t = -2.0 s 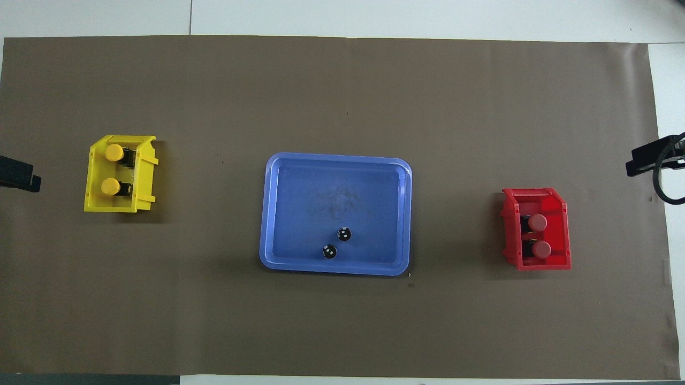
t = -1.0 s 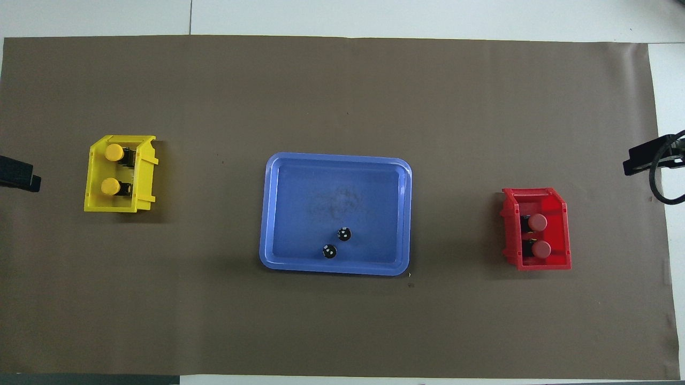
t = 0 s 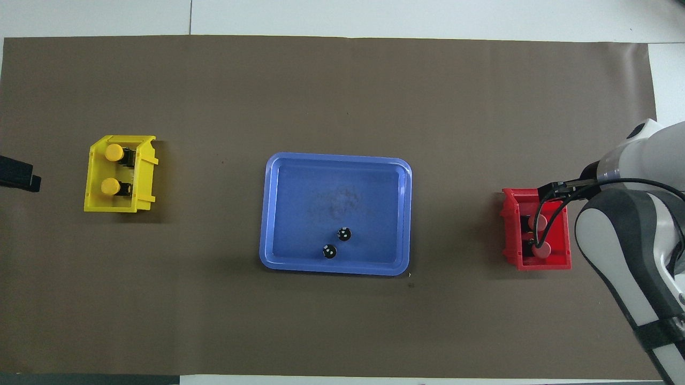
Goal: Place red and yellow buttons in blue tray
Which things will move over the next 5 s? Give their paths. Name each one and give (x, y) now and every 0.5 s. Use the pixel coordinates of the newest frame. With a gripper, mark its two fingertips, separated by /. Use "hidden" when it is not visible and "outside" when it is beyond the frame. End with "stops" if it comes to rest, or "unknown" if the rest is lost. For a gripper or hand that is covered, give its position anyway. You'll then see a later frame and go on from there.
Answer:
red button: (534, 222) (534, 222) (534, 222) (534, 222) (534, 222) (564, 211) (526, 173) (375, 182) hidden hidden (348, 202)
yellow button: (119, 154) (119, 154) (119, 154) (119, 154) (119, 154) (119, 154) (119, 154) (119, 154) (119, 154) (119, 154) (108, 142)
robot's left gripper: (31, 184)/outside (31, 184)/outside (31, 184)/outside (31, 184)/outside (31, 184)/outside (69, 163)/(14, 165) (115, 151)/(79, 152) (128, 146)/(97, 147) (124, 148)/(96, 149) (125, 150)/(101, 151) (110, 146)/(92, 147)
robot's right gripper: (577, 196)/(541, 199) (558, 211)/(528, 213) (554, 216)/(525, 218) (551, 217)/(524, 219) (545, 218)/(527, 220) (576, 204)/(557, 207) (528, 161)/(506, 163) (383, 176)/(363, 174) (358, 191)/(340, 191) (358, 200)/(340, 200) (397, 172)/(363, 171)

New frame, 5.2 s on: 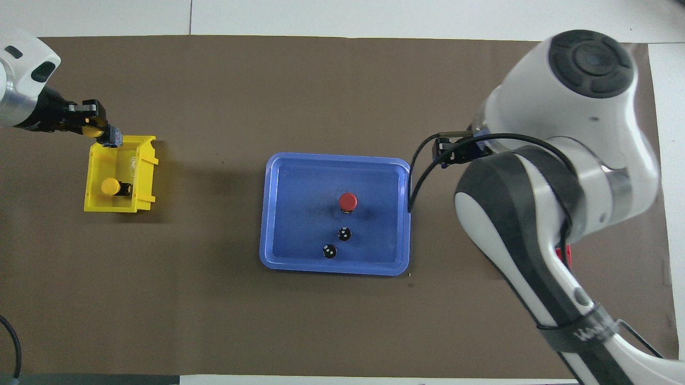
red button: hidden (537, 249) (537, 249) (537, 249) (537, 249) (539, 247) (524, 209) (446, 190) (397, 194) (389, 199) (387, 200)
yellow button: (102, 134) (260, 164) (305, 187) (305, 193) stops
yellow button: (116, 187) hidden (116, 187) (116, 187) (116, 187) (116, 187) (116, 187) (116, 187) (116, 187) (107, 185) (139, 187)
robot's left gripper: (103, 125)/(82, 128) (269, 154)/(250, 158) (310, 177)/(292, 180) (312, 186)/(294, 190) (267, 164)/(222, 174) (120, 148)/(77, 157) (114, 166)/(84, 170) (124, 179)/(96, 182) (119, 180)/(95, 183) (116, 182)/(98, 184) (71, 159)/(48, 161)
robot's right gripper: (480, 163)/(442, 163) (552, 228)/(519, 234) (566, 241)/(538, 249) (555, 240)/(530, 247) (551, 243)/(528, 248) (549, 242)/(532, 246) (567, 202)/(548, 207) (441, 177)/(420, 180) (413, 186)/(394, 188) (402, 189)/(385, 192) (398, 195)/(380, 198)

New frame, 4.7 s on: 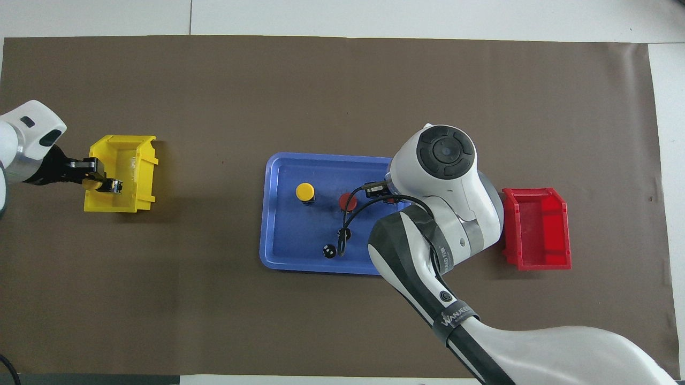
yellow button: (102, 184) (163, 189) (224, 195) (267, 200) (278, 202) stops
robot's left gripper: (99, 176)/(80, 178) (102, 161)/(79, 164) (226, 174)/(206, 178) (270, 191)/(252, 194) (283, 193)/(265, 196) (282, 193)/(264, 196) (287, 192)/(259, 198) (270, 184)/(229, 194) (152, 161)/(103, 163) (49, 170)/outside (47, 174)/outside
robot's right gripper: (401, 190)/(384, 193) (401, 193)/(376, 198) (493, 151)/(445, 150) (624, 159)/(569, 152) outside/(664, 175) stops

